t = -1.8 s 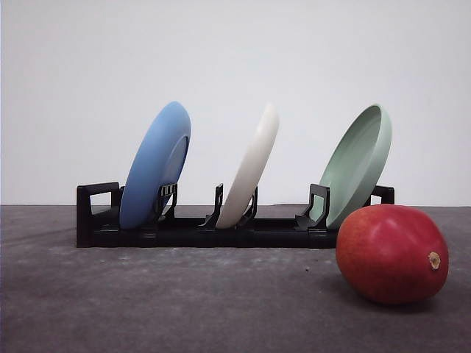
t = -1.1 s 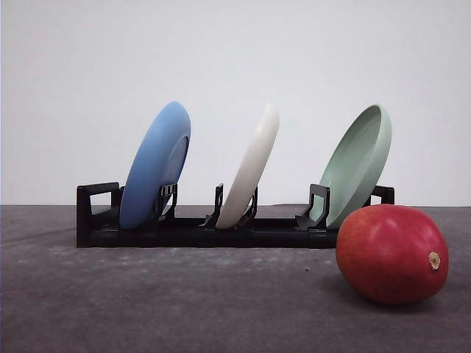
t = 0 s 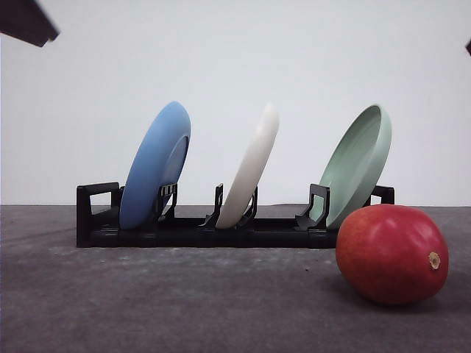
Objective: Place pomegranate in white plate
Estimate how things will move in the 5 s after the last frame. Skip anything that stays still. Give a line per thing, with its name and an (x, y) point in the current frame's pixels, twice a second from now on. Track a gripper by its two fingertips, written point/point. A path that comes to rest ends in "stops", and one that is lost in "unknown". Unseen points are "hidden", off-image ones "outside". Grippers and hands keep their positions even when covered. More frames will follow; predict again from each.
white plate: (249, 166) (249, 166) (249, 166) (249, 166) (248, 166) (248, 166) (247, 158) (241, 123) (210, 105) (163, 108) (173, 165)
robot's left gripper: (51, 42)/(65, 33) (115, 16)/(128, 4) (205, 63)/(223, 59) (251, 121)/(271, 119) (264, 150)/(284, 151) (274, 158)/(276, 158) (273, 144)/(274, 144) (263, 86)/(264, 86) (245, 37)/(246, 36) (189, 55)/(190, 54) (167, 153)/(167, 154)

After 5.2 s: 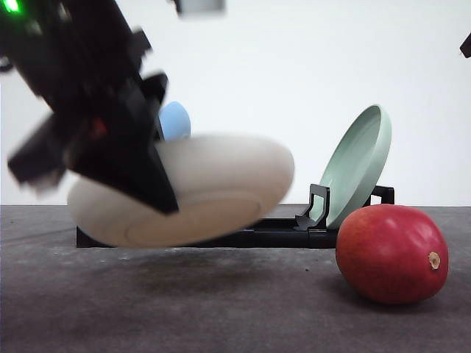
white plate: (181, 190) (202, 258) (197, 277) stops
red pomegranate: (392, 254) (392, 254) (392, 254) (392, 254) (392, 254) (392, 254) (392, 254) (392, 254) (390, 240) (348, 222) (256, 230)
robot's left gripper: (177, 202)/(177, 203) (190, 253)/(182, 284) (190, 184)/(204, 184) (105, 119)/(133, 105) (26, 90)/(56, 77) (22, 82)/(53, 69) stops
robot's right gripper: (463, 47)/outside (463, 48)/outside (466, 54)/outside (466, 54)/outside (448, 56)/outside (392, 126)/(441, 149) (346, 203)/(402, 217) (337, 247)/(393, 259) (345, 251)/(400, 263) (310, 191)/(357, 203) (197, 208)/(245, 217)

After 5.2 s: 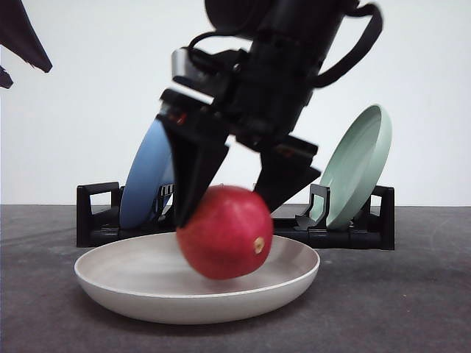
red pomegranate: (224, 232) (208, 237) (205, 240) stops
robot's left gripper: (25, 80)/(49, 71) (25, 80)/(49, 71) (25, 80)/(49, 71) (25, 81)/(49, 71) (21, 85)/(46, 76) (32, 81)/(33, 81) (30, 83)/(30, 83) outside outside outside outside
robot's right gripper: (173, 230)/(223, 236) (159, 231)/(211, 237) (155, 223)/(211, 230) (180, 120)/(229, 139) (315, 141)/(360, 156) (400, 171)/(402, 172) stops

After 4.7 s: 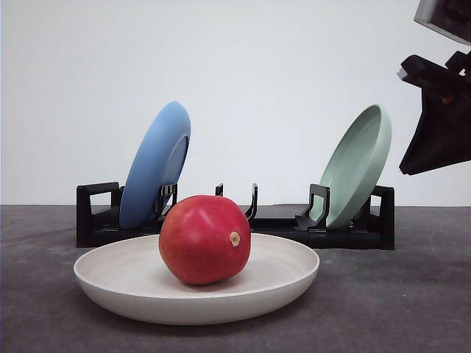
robot's right gripper: (399, 170)/(401, 170) (399, 170)/(401, 170) (449, 156)/(451, 156) outside outside stops

